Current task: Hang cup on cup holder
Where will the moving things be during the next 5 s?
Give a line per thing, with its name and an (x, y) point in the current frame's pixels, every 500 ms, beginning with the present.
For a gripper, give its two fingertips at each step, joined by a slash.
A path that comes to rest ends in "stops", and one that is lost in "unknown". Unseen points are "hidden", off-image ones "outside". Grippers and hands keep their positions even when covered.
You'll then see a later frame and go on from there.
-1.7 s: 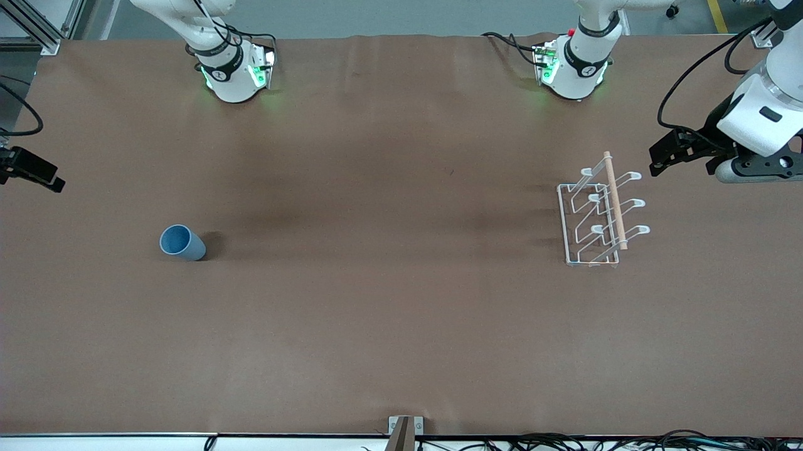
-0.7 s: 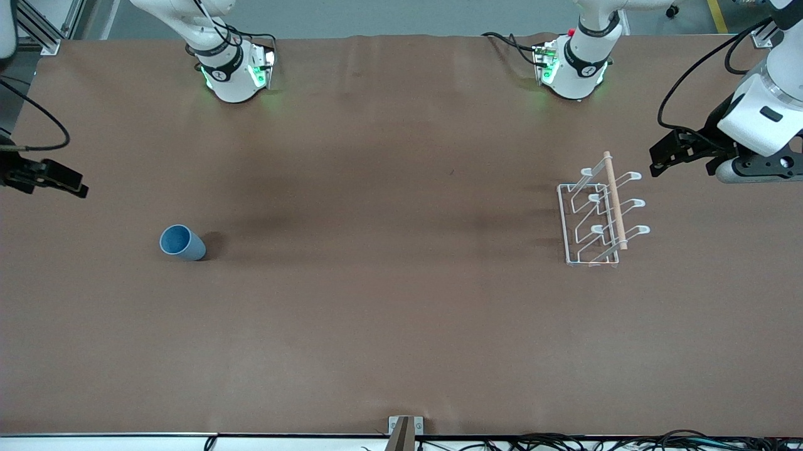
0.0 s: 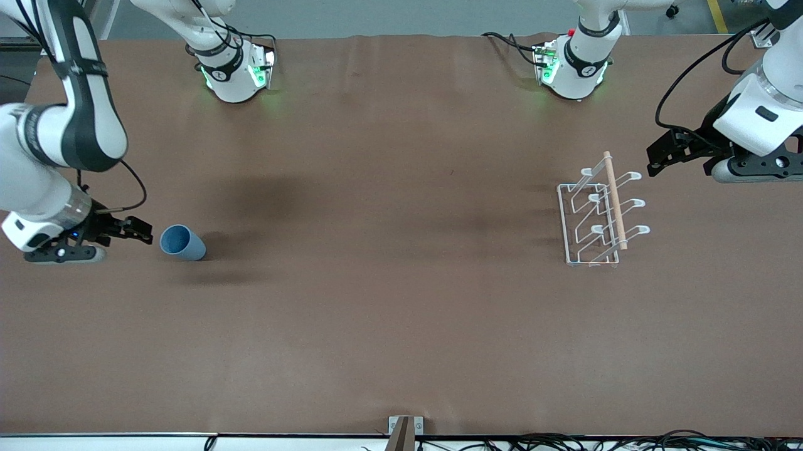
blue cup: (183, 242) (183, 242) (183, 242) (183, 242) (184, 242) (190, 241) (216, 233) (291, 214) (340, 205) (378, 201) (388, 204)
robot's left gripper: (651, 173)/(703, 171) (651, 173)/(703, 172) (650, 173)/(702, 172) (650, 174)/(702, 173) (652, 177)/(703, 176) (651, 178)/(703, 176) (652, 177)/(705, 176) (652, 176)/(705, 178) (647, 167)/(700, 190) (595, 165)/(628, 206) (524, 166)/(537, 211)
robot's right gripper: (109, 242)/(148, 240) (134, 246)/(169, 243) (150, 243)/(177, 241) (158, 243)/(174, 241) (166, 243)/(172, 242) (171, 242)/(172, 242) (199, 234)/(200, 234) (284, 217)/(284, 216) (335, 206)/(335, 206) (369, 207)/(369, 206) (380, 208)/(380, 208)

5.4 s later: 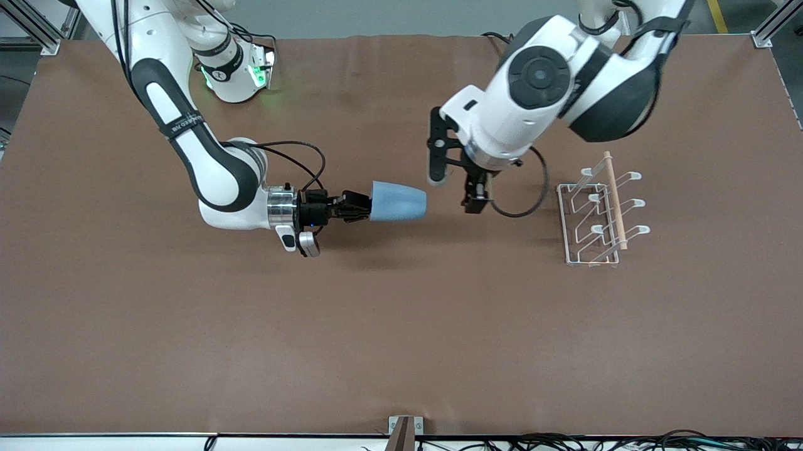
blue cup: (398, 202) (398, 202) (399, 202) (399, 202) (399, 202) (402, 202) (404, 203) (438, 207) (495, 213) (561, 218) (606, 209)
robot's left gripper: (466, 161)/(466, 203) (436, 165)/(433, 205) (428, 174)/(425, 214) (411, 179)/(408, 218) (407, 184)/(403, 222) (406, 190)/(403, 221) (411, 194)/(407, 224) (437, 196)/(433, 226) (500, 199)/(499, 231) (577, 197)/(581, 230) (617, 192)/(620, 225)
robot's right gripper: (389, 207)/(389, 206) (391, 207)/(391, 206) (391, 207)/(391, 206) (391, 206)/(391, 206) (392, 206)/(392, 206) (392, 206)/(392, 205) (390, 210)/(392, 203) (382, 216)/(384, 202) (325, 232)/(335, 219) (212, 235)/(245, 228) (96, 237)/(142, 235)

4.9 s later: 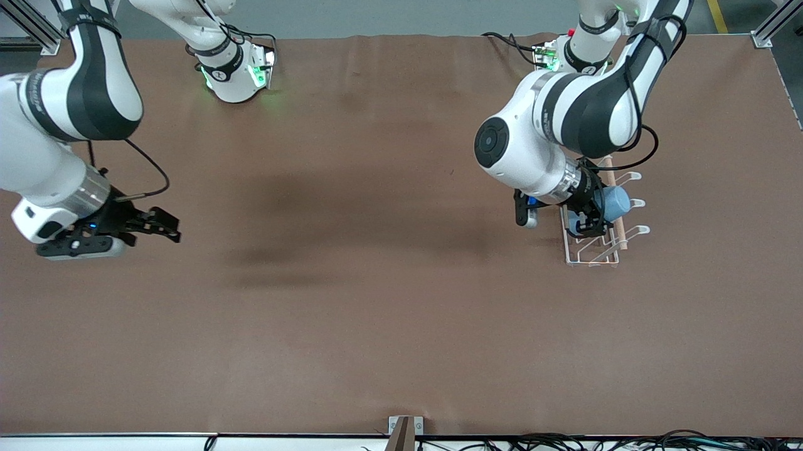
blue cup: (600, 209) (613, 214) (609, 226) (606, 226) (602, 227) (598, 228) (592, 231) (586, 234) stops
robot's left gripper: (606, 193)/(610, 225) (622, 198)/(622, 230) (623, 212)/(621, 243) (617, 209)/(617, 239) (616, 208)/(615, 238) (613, 213)/(612, 242) (610, 213)/(612, 241) (610, 204)/(618, 239) (610, 202)/(624, 237) (613, 205)/(647, 232) (619, 212)/(670, 222)
robot's right gripper: (132, 241)/(173, 238) (31, 214)/(86, 220) (4, 175)/(53, 184) (8, 166)/(58, 175) (21, 161)/(72, 168) (22, 161)/(73, 168) (22, 161)/(73, 168) (15, 161)/(66, 169) stops

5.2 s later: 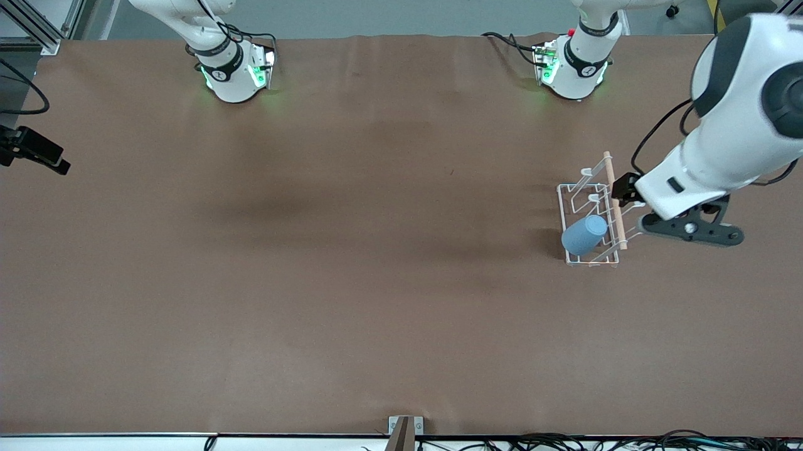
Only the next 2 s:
robot's left gripper: (624, 203)/(676, 211) (658, 165)/(716, 170) (663, 139)/(721, 143) (674, 155)/(730, 158) (666, 154)/(720, 156)

